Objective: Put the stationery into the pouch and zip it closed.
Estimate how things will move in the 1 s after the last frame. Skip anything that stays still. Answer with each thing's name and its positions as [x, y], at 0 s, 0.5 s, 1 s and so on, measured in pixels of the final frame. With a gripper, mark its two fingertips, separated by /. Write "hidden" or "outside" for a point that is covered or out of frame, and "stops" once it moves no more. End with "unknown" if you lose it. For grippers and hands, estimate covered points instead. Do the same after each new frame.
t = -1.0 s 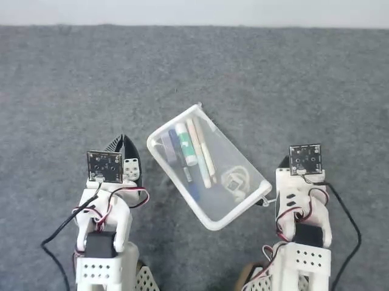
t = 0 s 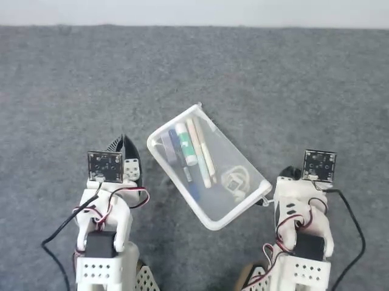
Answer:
left gripper: [125, 135]/[122, 135] [140, 169]/[137, 169] [139, 184]/[136, 184]
right gripper: [294, 168]/[291, 167] [291, 199]/[288, 198] [291, 205]/[288, 204]

